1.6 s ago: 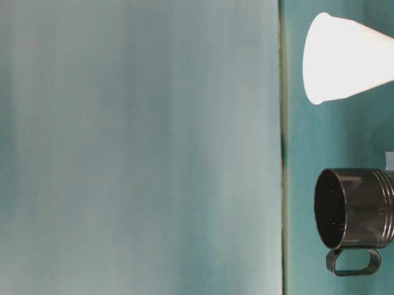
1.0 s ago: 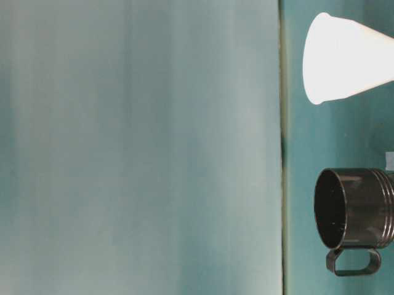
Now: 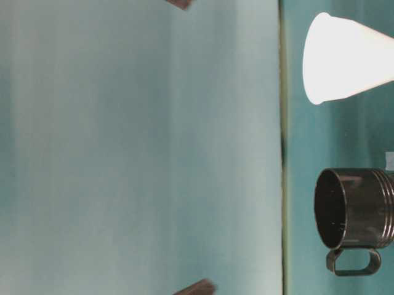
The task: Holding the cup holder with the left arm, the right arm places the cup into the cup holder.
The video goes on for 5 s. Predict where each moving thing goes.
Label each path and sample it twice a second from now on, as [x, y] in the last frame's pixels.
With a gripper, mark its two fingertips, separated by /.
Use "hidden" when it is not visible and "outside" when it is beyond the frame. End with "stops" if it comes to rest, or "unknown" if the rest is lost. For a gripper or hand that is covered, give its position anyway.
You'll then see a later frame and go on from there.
left gripper: [214, 285]/[215, 289] [246, 281]/[248, 286] [278, 277]/[281, 283] [294, 273]/[297, 281] [292, 267]/[296, 274] [292, 261]/[305, 274] [293, 256]/[317, 274] [311, 251]/[343, 270] [345, 251]/[383, 267] [350, 256]/[389, 273] [348, 254]/[386, 268]
right gripper: [187, 7]/[191, 3] [222, 23]/[225, 18] [257, 38]/[260, 32] [271, 46]/[275, 40] [274, 51]/[278, 45] [281, 52]/[285, 46] [289, 53]/[293, 46] [294, 53]/[298, 46] [301, 56]/[305, 50] [304, 58]/[308, 52] [306, 57]/[310, 50]

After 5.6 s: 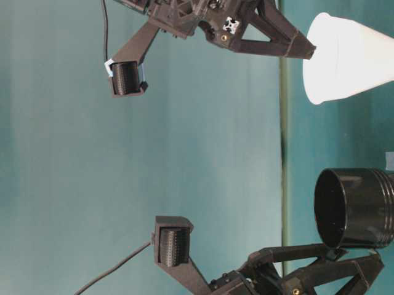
white paper cup: [348, 59] [348, 59] [348, 59] [348, 59] [342, 56] [333, 53] [281, 50] [228, 47] [137, 45] [154, 69] [195, 103]
black cup holder with handle: [360, 210] [360, 210] [360, 210] [359, 210] [354, 209] [347, 207] [326, 187] [305, 166] [323, 145] [313, 130] [310, 121]
left gripper: [346, 250]/[382, 262] [347, 251]/[383, 262] [348, 251]/[383, 262] [360, 253]/[378, 260] [363, 253]/[370, 257] [357, 251]/[362, 256] [337, 230]/[342, 235] [318, 209]/[322, 214] [334, 189]/[338, 193] [324, 174]/[329, 178] [322, 164]/[326, 169]
right gripper: [311, 56]/[315, 49] [324, 54]/[328, 47] [330, 55]/[335, 49] [335, 55]/[340, 51] [324, 55]/[328, 52] [309, 57]/[312, 53] [256, 50]/[258, 46] [203, 43]/[204, 39] [111, 38]/[113, 34] [130, 62]/[132, 58] [174, 94]/[176, 90]

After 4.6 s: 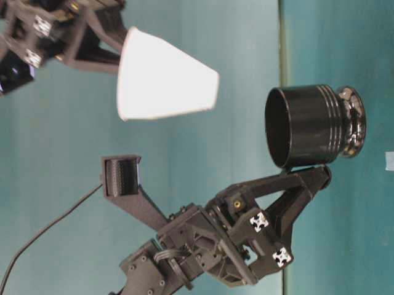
white paper cup: [164, 79] [202, 108] [240, 111] [269, 112] [280, 111] [285, 112] [289, 113] [291, 113] [292, 114] [290, 112] [302, 116]
black cup holder with handle: [313, 127] [310, 119] [310, 119] [312, 118] [315, 116] [318, 116] [320, 116] [319, 116] [318, 116] [316, 114] [329, 117]
left gripper: [325, 170]/[329, 175] [321, 163]/[326, 167] [321, 163]/[326, 167] [322, 161]/[326, 166] [323, 159]/[327, 164] [324, 160]/[329, 164] [325, 160]/[329, 164] [324, 159]/[328, 164] [323, 159]/[327, 163] [322, 157]/[326, 161] [337, 161]/[341, 165]
right gripper: [140, 72]/[142, 68] [182, 100]/[184, 95] [215, 103]/[217, 99] [242, 104]/[243, 100] [253, 103]/[255, 100] [259, 104]/[261, 101] [263, 108]/[264, 101] [262, 114]/[261, 97] [261, 120]/[258, 94] [214, 92]/[221, 74] [162, 55]/[180, 43]

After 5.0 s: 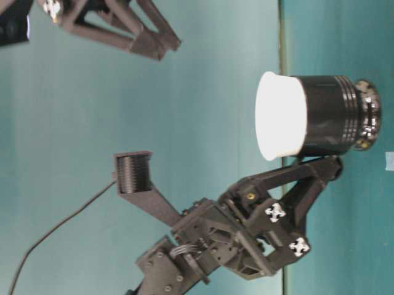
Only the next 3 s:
white paper cup: [302, 116] [319, 114] [333, 117] [337, 116] [337, 119] stops
black cup holder with handle: [329, 117] [346, 115] [362, 119] [366, 118] [366, 120] stops
left gripper: [336, 161]/[340, 165] [357, 160]/[361, 164] [372, 166]/[377, 170] [376, 163]/[381, 167] [375, 165]/[382, 169] [364, 169]/[390, 172] [348, 171]/[387, 172]
right gripper: [162, 55]/[179, 44] [176, 37]/[192, 28] [182, 33]/[198, 25] [183, 33]/[199, 25] [183, 33]/[199, 25] [183, 33]/[199, 25] [187, 31]/[202, 22]

